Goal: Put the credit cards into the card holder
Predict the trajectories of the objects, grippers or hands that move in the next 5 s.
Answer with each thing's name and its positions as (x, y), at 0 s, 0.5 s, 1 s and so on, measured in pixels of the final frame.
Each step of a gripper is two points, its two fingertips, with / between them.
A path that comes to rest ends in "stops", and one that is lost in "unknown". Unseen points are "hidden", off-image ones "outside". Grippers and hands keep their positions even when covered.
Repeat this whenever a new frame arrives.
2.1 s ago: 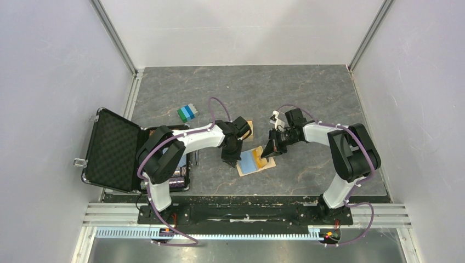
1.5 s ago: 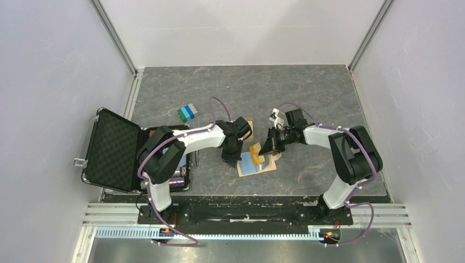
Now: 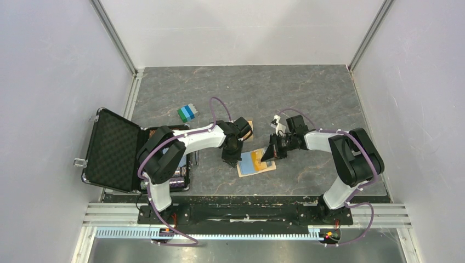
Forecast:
gold credit card: (259, 160) (256, 161) (253, 161) (253, 163) (254, 163) (251, 164) stops
robot's left gripper: (235, 166)/(235, 166) (235, 166)/(235, 166) (235, 166)/(235, 166) (236, 166)/(236, 166) (238, 166)/(238, 166) (238, 165)/(238, 165) (237, 162)/(239, 163) (237, 159)/(245, 160) (244, 161)/(247, 161) stops
robot's right gripper: (262, 160)/(262, 160) (259, 161)/(259, 161) (255, 162)/(255, 162) (254, 162)/(257, 163) (255, 163)/(259, 163) (253, 166)/(256, 167) (252, 168)/(252, 168) (246, 164)/(256, 167) (252, 160)/(252, 160) (255, 166)/(255, 166) (257, 168)/(257, 168)

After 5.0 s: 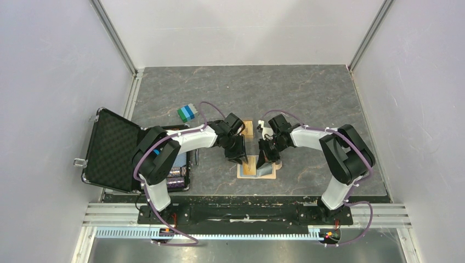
robot's left gripper: (242, 163)/(247, 162) (242, 162)/(245, 162) (244, 159)/(249, 159) (239, 159)/(250, 160) (244, 159)/(248, 160) (242, 162)/(248, 162) (245, 162)/(247, 163) (252, 158)/(255, 158) (251, 161)/(253, 161) (248, 156)/(248, 156) (254, 161)/(262, 161)
robot's right gripper: (257, 168)/(257, 168) (257, 168)/(257, 168) (257, 168)/(257, 168) (257, 168)/(257, 168) (257, 168)/(257, 168) (257, 168)/(257, 168) (257, 168)/(257, 168) (257, 168)/(257, 168) (257, 168)/(257, 168) (263, 161)/(263, 161) (267, 161)/(267, 161)

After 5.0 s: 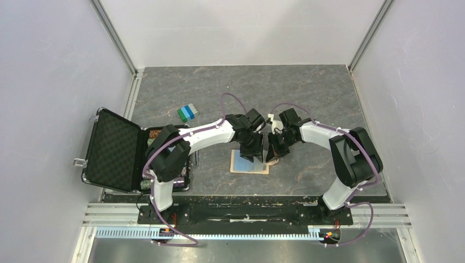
robot's left gripper: (254, 161)/(263, 161) (263, 159)/(274, 158) (253, 132)/(263, 128) (237, 123)/(247, 120) (242, 131)/(243, 131) (243, 129)/(243, 129) (242, 131)/(242, 131) (243, 130)/(243, 130) (248, 128)/(249, 127) (248, 127)/(248, 127) (240, 119)/(240, 119)
robot's right gripper: (267, 160)/(267, 160) (269, 149)/(269, 149) (261, 131)/(262, 131) (253, 127)/(257, 128) (252, 129)/(255, 129) (252, 128)/(255, 129) (252, 128)/(255, 129) (252, 128)/(255, 129) (252, 128)/(255, 129) (252, 128)/(255, 129) (255, 127)/(260, 127)

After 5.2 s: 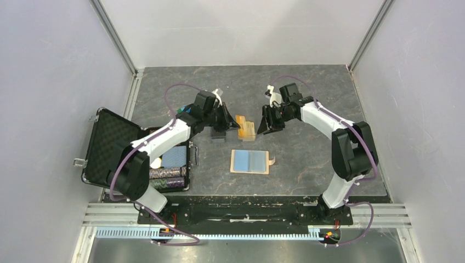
gold credit card: (241, 126) (246, 148) (246, 157) (247, 158) (249, 160) (250, 162) (250, 163) (249, 165) (253, 166) stops
robot's left gripper: (239, 127)/(239, 127) (242, 151)/(242, 151) (244, 157)/(244, 157) (243, 158)/(243, 158) (248, 161)/(248, 161) (247, 162)/(247, 162) (245, 163)/(245, 163) (244, 165)/(244, 165) (248, 166)/(248, 166) (248, 167)/(256, 166) (251, 169)/(259, 168)
robot's right gripper: (258, 133)/(263, 133) (267, 158)/(272, 158) (265, 159)/(267, 159) (269, 163)/(269, 163) stops

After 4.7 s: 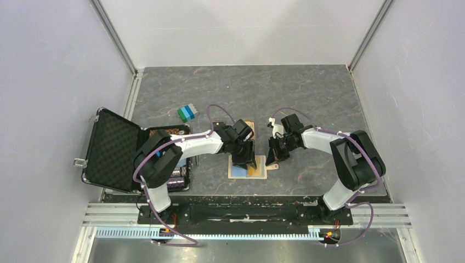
black credit card: (218, 129) (218, 129) hidden (218, 129) (218, 129) (218, 129) (220, 129) (227, 130) stops
clear box of gold cards: (246, 131) (246, 131) (246, 131) (246, 131) (246, 131) (247, 131) (250, 131) (257, 129) stops
clear box of black cards: (218, 131) (218, 131) hidden (218, 131) (218, 131) (218, 131) (220, 132) (228, 132) stops
robot's left gripper: (248, 168)/(256, 167) (250, 168)/(261, 168) (249, 147)/(262, 145) (218, 124)/(228, 117) (201, 132)/(213, 128) (204, 132)/(215, 129) (214, 137)/(223, 134) (222, 139)/(228, 136) (221, 135)/(226, 133) stops
robot's right gripper: (266, 164)/(266, 164) (266, 164)/(266, 164) (262, 151)/(269, 150) (249, 124)/(256, 123) (231, 129)/(231, 129) (236, 133)/(236, 133) (240, 132)/(240, 132) (234, 122)/(244, 120) (229, 129)/(238, 128) (230, 133)/(234, 133) (232, 132)/(233, 131)

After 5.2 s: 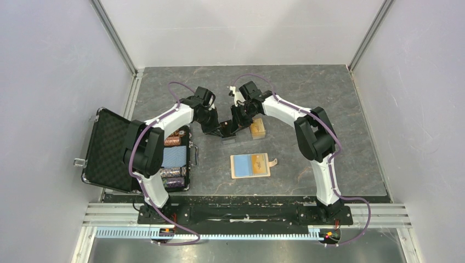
black credit card: (227, 129) (227, 129) (227, 128) (226, 128) (226, 128) (225, 127) (226, 123) (234, 114) (239, 110) stops
robot's left gripper: (222, 135)/(222, 135) (222, 135)/(222, 135) (222, 135)/(222, 135) (222, 135)/(222, 135) (222, 135)/(222, 135) (222, 135)/(222, 135) (221, 135)/(221, 135) (212, 126)/(224, 122) (229, 116)/(237, 109) (241, 109)/(241, 109) (242, 112)/(242, 112)
robot's right gripper: (233, 132)/(234, 132) (234, 132)/(236, 132) (235, 131)/(235, 131) (231, 131)/(232, 131) (227, 133)/(227, 133) (229, 132)/(230, 131) (230, 129)/(230, 129) (240, 114)/(240, 114) (244, 110)/(244, 110) (246, 115)/(246, 115) (248, 115)/(250, 118)

